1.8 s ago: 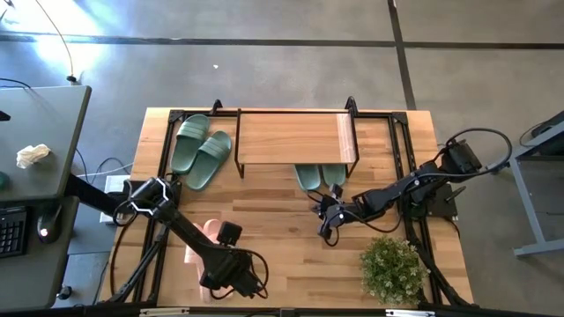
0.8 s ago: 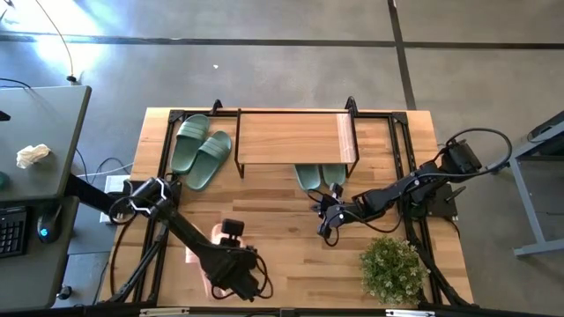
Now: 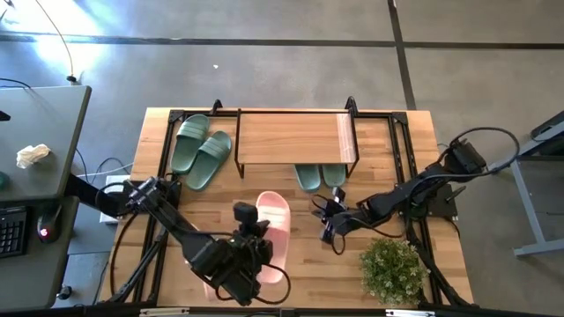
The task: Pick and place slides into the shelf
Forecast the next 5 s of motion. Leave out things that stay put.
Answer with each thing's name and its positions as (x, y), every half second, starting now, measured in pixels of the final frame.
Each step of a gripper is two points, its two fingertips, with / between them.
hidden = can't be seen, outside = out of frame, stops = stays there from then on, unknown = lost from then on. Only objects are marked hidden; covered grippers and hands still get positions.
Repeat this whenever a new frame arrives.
pink slide sandal: (271, 236) (278, 225) (282, 210) (282, 191) (282, 185) stops
robot's left gripper: (268, 223)/(268, 223) (271, 215)/(271, 215) (282, 198)/(282, 198) (282, 182)/(282, 182) (282, 177)/(282, 178) (281, 173)/(281, 180) (282, 174)/(280, 185) (275, 190)/(271, 201) (259, 230)/(256, 235) (249, 264)/(249, 264) (241, 251)/(241, 252)
robot's right gripper: (312, 213)/(312, 213) (318, 220)/(318, 220) (320, 222)/(320, 222) (320, 223)/(320, 223) (320, 223)/(320, 223) (321, 222)/(321, 222) (321, 222)/(321, 222) (317, 233)/(317, 233) (292, 237)/(292, 237) (280, 227)/(280, 227) (284, 217)/(284, 217)

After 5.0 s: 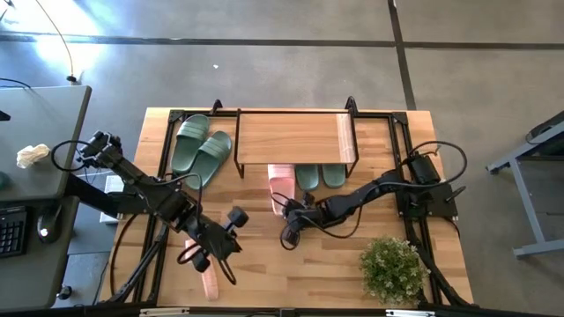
pink slide sandal: (281, 182) (280, 166) stops
pink slide sandal: (202, 260) (202, 260) (202, 260) (202, 260) (202, 260) (202, 260) (202, 260) (204, 259) (212, 255) stops
robot's left gripper: (241, 251)/(241, 252) (241, 250)/(241, 251) (242, 248)/(241, 248) (221, 250)/(220, 251) (175, 259)/(174, 260) (168, 278)/(168, 281) (176, 266)/(180, 280) (187, 245)/(194, 259) (201, 235)/(209, 249) (212, 234)/(216, 249) (212, 242)/(213, 251)
robot's right gripper: (284, 217)/(284, 217) (282, 198)/(282, 198) (282, 192)/(282, 192) (272, 214)/(272, 214) (272, 220)/(272, 220) (273, 224)/(273, 224) stops

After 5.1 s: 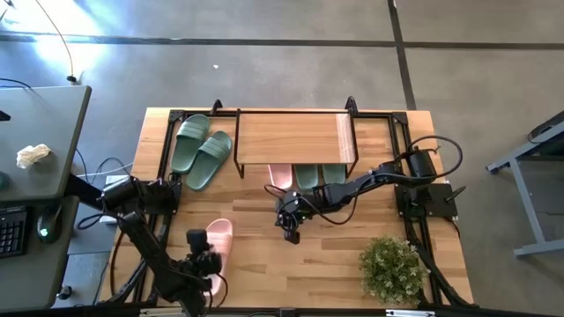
pink slide sandal: (216, 257) (217, 258) (220, 254) (233, 244) (247, 229) (249, 209) (250, 203) (253, 195) stops
robot's left gripper: (212, 246)/(213, 254) (216, 245)/(214, 256) (215, 233)/(214, 243) (230, 232)/(230, 233) (242, 204)/(242, 204) (246, 187)/(246, 187) (243, 188)/(243, 188) (246, 181)/(246, 181) (251, 180)/(252, 183) (247, 181)/(250, 186) (249, 182)/(251, 188)
robot's right gripper: (276, 226)/(276, 226) (276, 225)/(276, 225) (276, 224)/(276, 224) (281, 228)/(281, 227) (305, 217)/(305, 217) (317, 225)/(317, 225) (325, 231)/(325, 231) stops

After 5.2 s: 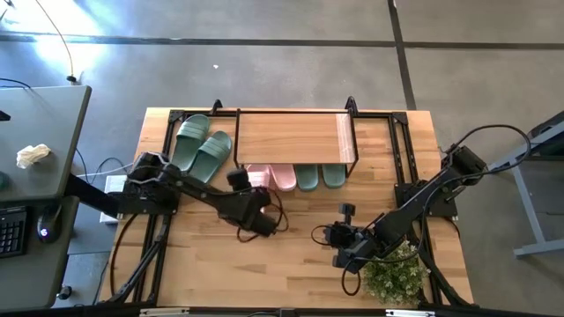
pink slide sandal: (255, 194) (255, 193) (255, 193) (255, 190) (256, 185) (256, 185) (255, 183) (255, 177) (254, 173) (253, 161) (253, 156)
robot's left gripper: (247, 186)/(249, 193) (240, 259)/(235, 266) (248, 251)/(248, 252) (253, 229)/(253, 229) (256, 222)/(256, 223) (258, 223)/(258, 223) (260, 218)/(260, 218) (261, 213)/(261, 213) (262, 206)/(262, 206) (261, 197)/(261, 197) (259, 189)/(259, 189)
robot's right gripper: (324, 232)/(324, 232) (318, 229)/(318, 229) (312, 234)/(312, 234) (308, 222)/(308, 222) (304, 173)/(304, 173) (323, 139)/(323, 139) (329, 142)/(329, 142) (331, 148)/(331, 148) stops

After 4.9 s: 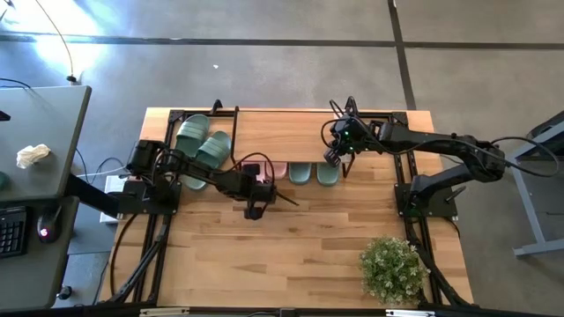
robot's left gripper: (259, 190)/(259, 190) (259, 186)/(259, 186) (265, 189)/(265, 189) (278, 177)/(278, 177) (278, 174)/(278, 174) (277, 175)/(277, 176) (277, 179)/(277, 179) (267, 196)/(267, 196) (254, 198)/(254, 198) (255, 186)/(255, 186) (255, 182)/(255, 182)

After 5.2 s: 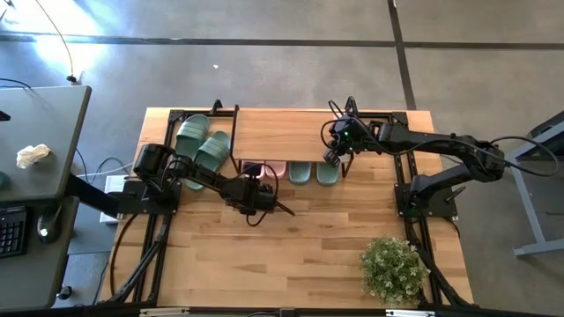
robot's left gripper: (255, 182)/(255, 182) (258, 197)/(258, 197) (261, 202)/(261, 202) (256, 196)/(256, 196) (242, 191)/(242, 191) (243, 212)/(243, 212) (244, 214)/(244, 214) (244, 214)/(244, 214) (245, 213)/(245, 213) (228, 196)/(228, 196) (208, 177)/(208, 177)
robot's right gripper: (330, 147)/(330, 147) (330, 147)/(330, 147) (330, 143)/(330, 143) (332, 144)/(332, 144) (326, 184)/(326, 184) (298, 200)/(298, 200) (296, 188)/(296, 188) (297, 184)/(297, 184) (296, 193)/(296, 193) (289, 197)/(289, 197) (290, 197)/(290, 197)

